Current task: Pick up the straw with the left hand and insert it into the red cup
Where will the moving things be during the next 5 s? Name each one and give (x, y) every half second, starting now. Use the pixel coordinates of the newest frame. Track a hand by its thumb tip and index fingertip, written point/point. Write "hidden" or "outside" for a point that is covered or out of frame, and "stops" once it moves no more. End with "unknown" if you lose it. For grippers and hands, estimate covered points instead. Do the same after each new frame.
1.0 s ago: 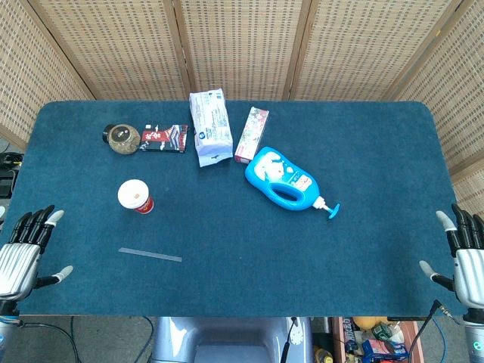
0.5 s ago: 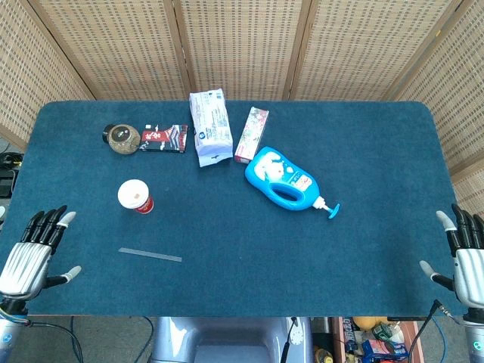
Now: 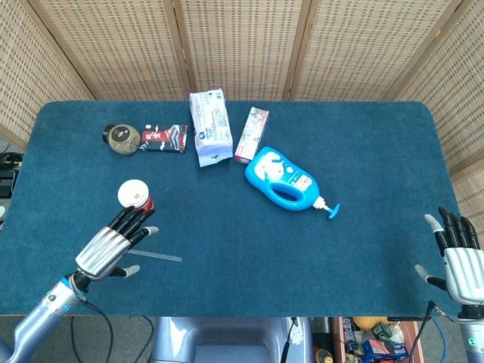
clear plastic straw: (150, 255) (150, 255) (150, 255) (150, 255) (150, 255) (150, 253) (156, 250) (155, 234) (141, 208) (124, 183) (130, 184)
left hand: (138, 268)/(157, 229) (166, 266)/(178, 247) (170, 264)/(178, 252) (173, 262)/(178, 254) (174, 263)/(179, 255) (175, 263)/(179, 257) (178, 263)/(181, 258) (174, 247)/(175, 242) (151, 215)/(150, 209) (124, 181)/(122, 176) (129, 181)/(127, 176)

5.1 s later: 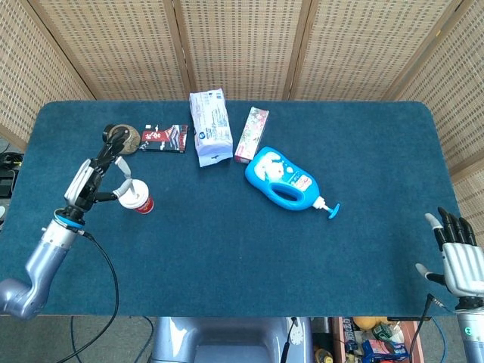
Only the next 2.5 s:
clear plastic straw: (132, 185) (132, 185) (133, 187) (135, 188) (137, 193) (137, 194)
left hand: (130, 181)/(129, 176) (131, 180)/(129, 175) (132, 181)/(131, 176) (133, 181)/(132, 178) (138, 186)/(137, 182) (144, 195)/(131, 149)

